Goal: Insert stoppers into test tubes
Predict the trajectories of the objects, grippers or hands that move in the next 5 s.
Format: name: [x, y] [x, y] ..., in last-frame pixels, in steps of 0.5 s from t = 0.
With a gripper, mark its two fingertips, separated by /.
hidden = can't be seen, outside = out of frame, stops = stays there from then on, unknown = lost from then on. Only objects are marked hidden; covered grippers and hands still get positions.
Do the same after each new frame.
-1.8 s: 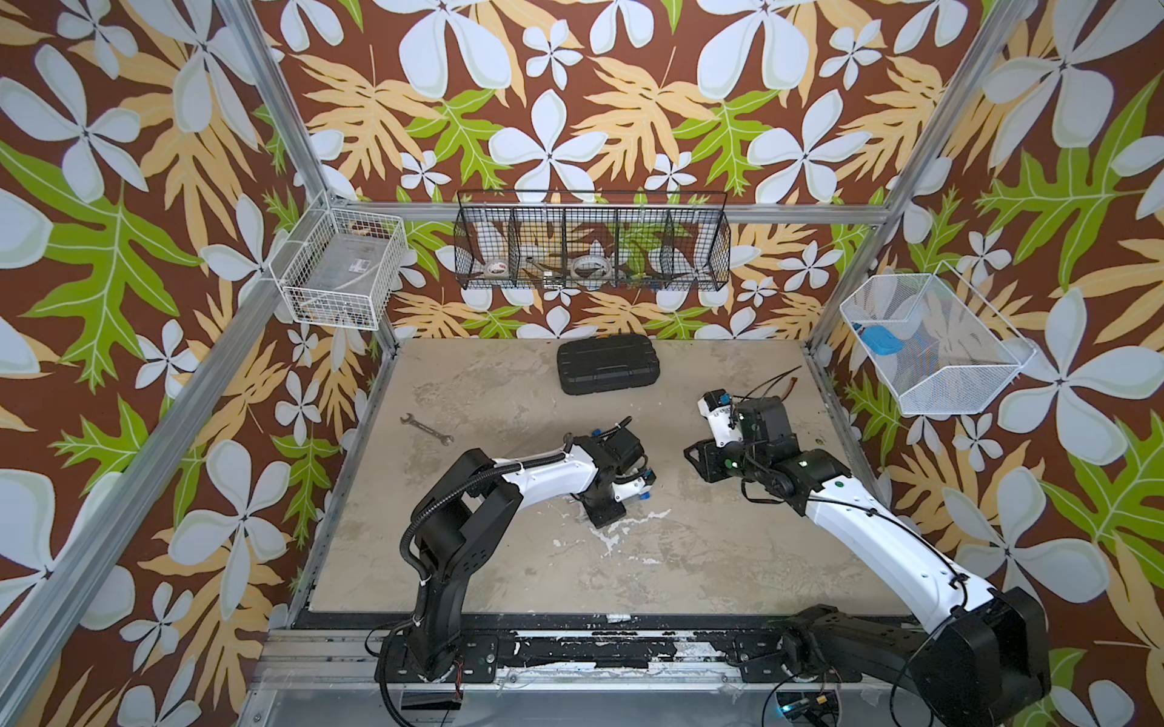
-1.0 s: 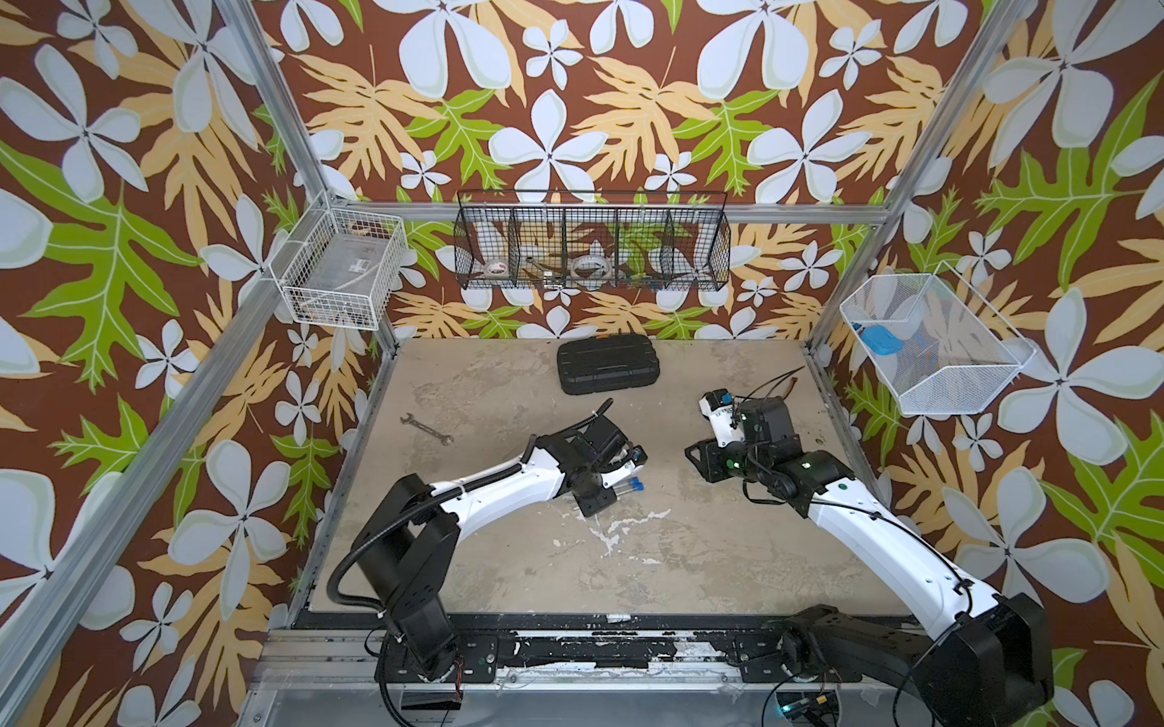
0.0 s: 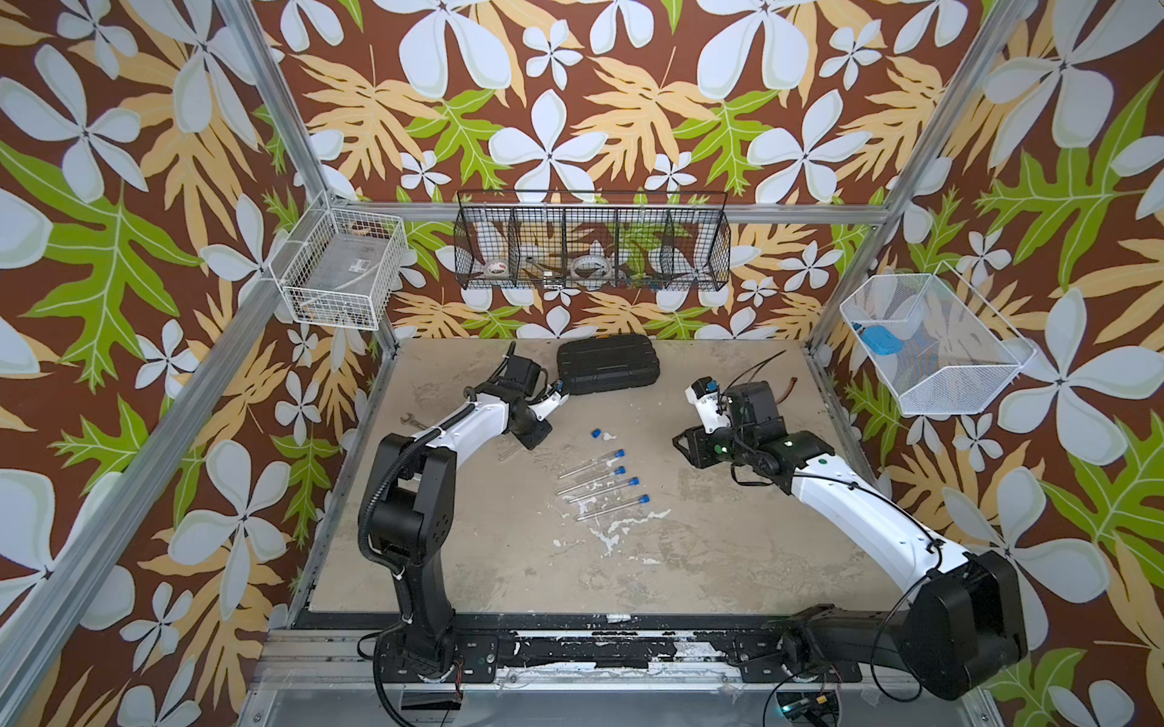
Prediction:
clear test tube: [529, 442] [529, 442] [529, 442] [527, 438] [549, 442] [567, 471] stops
robot's left gripper: [532, 426]/[542, 435] [519, 437]/[528, 446] [522, 444]/[526, 448] [519, 434]/[522, 437] [539, 447]/[542, 452] [561, 468]/[564, 474] stops
robot's right gripper: [674, 442]/[688, 437] [669, 439]/[683, 434] [668, 438]/[682, 434] [671, 439]/[684, 434] [670, 419]/[683, 417] [609, 443]/[623, 441] [589, 459]/[602, 458] [585, 463]/[594, 463] [584, 465]/[590, 465] stops

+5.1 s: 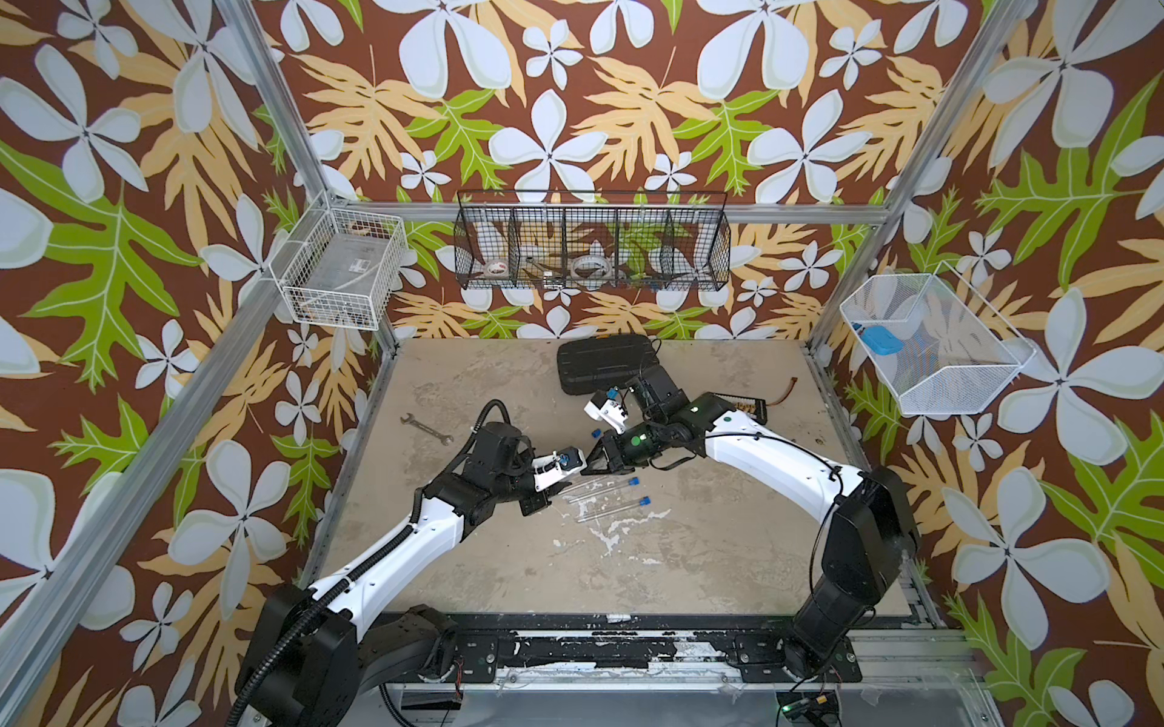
robot's left gripper: [565, 471]/[569, 482] [565, 474]/[567, 481] [554, 468]/[557, 474] [528, 444]/[534, 447] stops
robot's right gripper: [582, 472]/[585, 472] [581, 472]/[584, 472] [602, 430]/[617, 431] [592, 410]/[612, 413] [585, 415]/[605, 418] [588, 426]/[605, 428] [592, 431]/[604, 433] [593, 431]/[602, 432] [595, 433]/[604, 434] [595, 433]/[602, 434] [594, 416]/[598, 416]

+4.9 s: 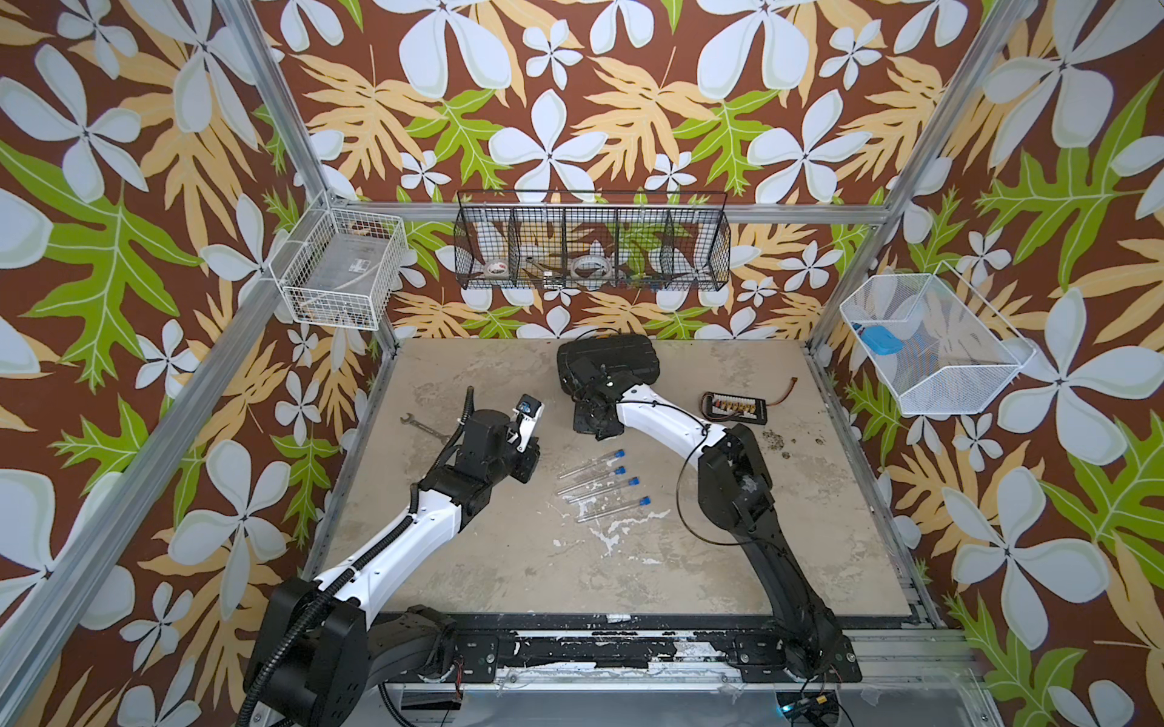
robot's left gripper: [529, 436]/[534, 439] [527, 437]/[532, 441] [528, 440]/[534, 444] [527, 441]/[533, 445] [527, 444]/[532, 448] [527, 445]/[532, 449] [527, 445]/[532, 449] [527, 445]/[532, 448] [526, 444]/[532, 448] [527, 444]/[532, 448] [549, 458]/[553, 463]
robot's right gripper: [593, 423]/[597, 424] [620, 447]/[624, 445] [632, 536]/[633, 532] [625, 544]/[625, 539] [626, 550]/[627, 538] [628, 552]/[628, 541] [626, 549]/[626, 539] [631, 550]/[631, 540] [629, 549]/[629, 539] [630, 545]/[630, 540] [639, 526]/[639, 522]

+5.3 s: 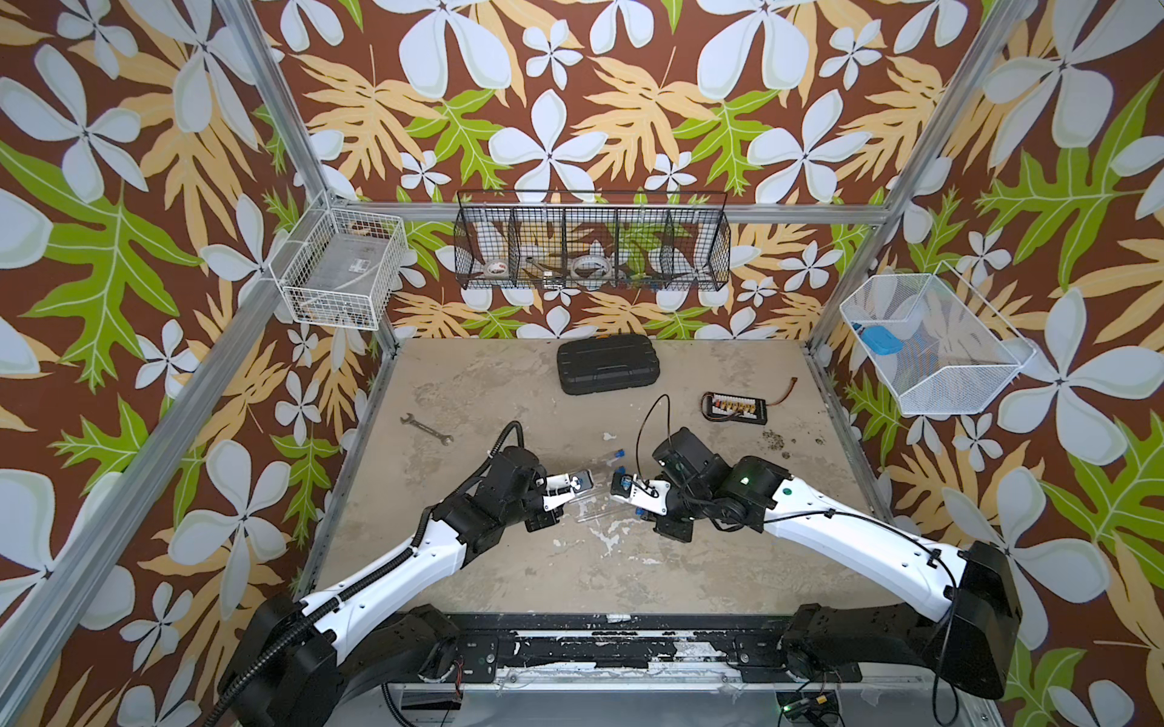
clear test tube: [578, 496] [586, 514] [586, 514] [585, 514] [582, 514] [580, 516] [583, 518] [586, 518] [595, 520] stops
robot's left gripper: [564, 484]/[567, 491] [568, 497]/[569, 504] [569, 497]/[570, 503] [570, 497]/[571, 504] [569, 498]/[569, 505] [568, 498]/[568, 504] [572, 502]/[572, 508] [574, 503]/[574, 509] [587, 517]/[587, 524] [598, 525]/[599, 532] [600, 527]/[601, 534]
robot's right gripper: [644, 517]/[645, 512] [630, 506]/[631, 502] [623, 507]/[624, 503] [620, 508]/[620, 504] [616, 516]/[617, 512] [609, 520]/[610, 516] [610, 526]/[611, 522] [612, 509]/[615, 490] [647, 527]/[650, 505] [646, 532]/[644, 507] [640, 532]/[638, 517]

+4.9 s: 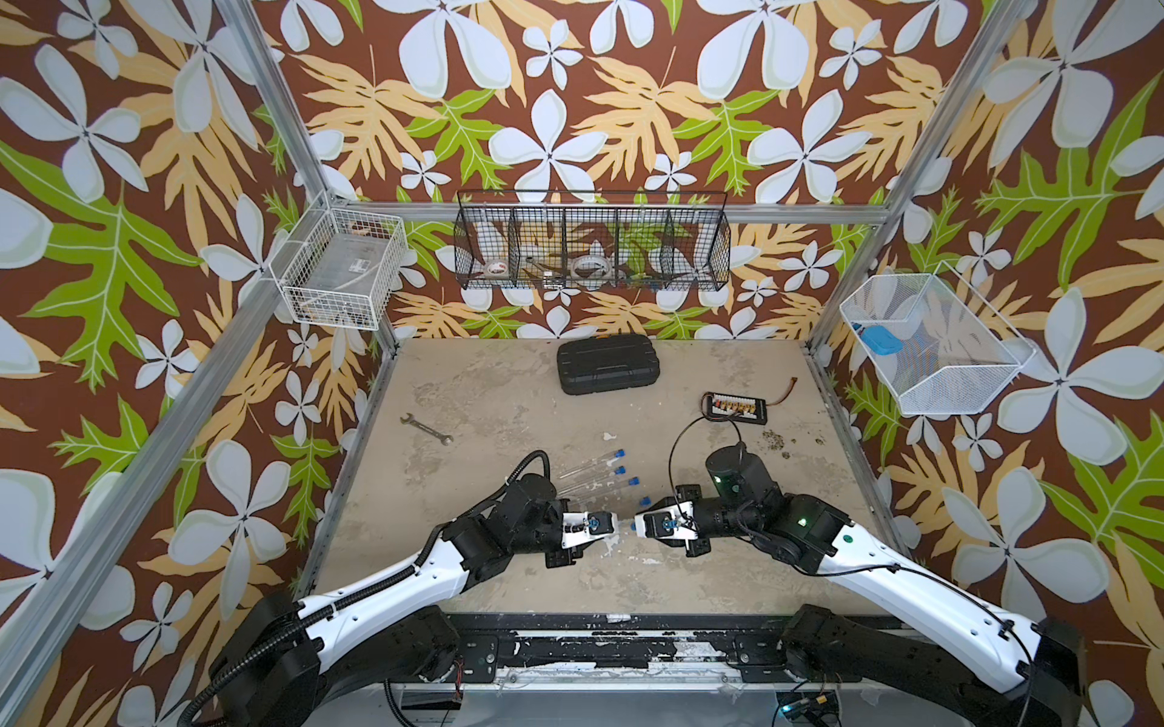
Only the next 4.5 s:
clear test tube: [602, 522] [597, 522] [592, 522] [583, 507] [572, 487] [572, 459] [578, 448] stops
blue stopper: hidden hidden hidden hidden [598, 471] [600, 447] [606, 437] stops
robot's left gripper: [600, 527]/[601, 534] [601, 527]/[602, 534] [592, 528]/[593, 535] [585, 520]/[586, 527] [570, 494]/[572, 500] [567, 453]/[569, 458] [571, 455]/[573, 459] [574, 452]/[577, 458] [567, 439]/[573, 449] [495, 418]/[521, 427]
robot's right gripper: [641, 532]/[638, 515] [638, 529]/[637, 522] [628, 529]/[627, 524] [622, 526]/[622, 519] [654, 497]/[661, 471] [654, 469]/[668, 452] [655, 466]/[669, 449] [660, 470]/[674, 453] [667, 467]/[682, 451] [745, 449]/[771, 448]

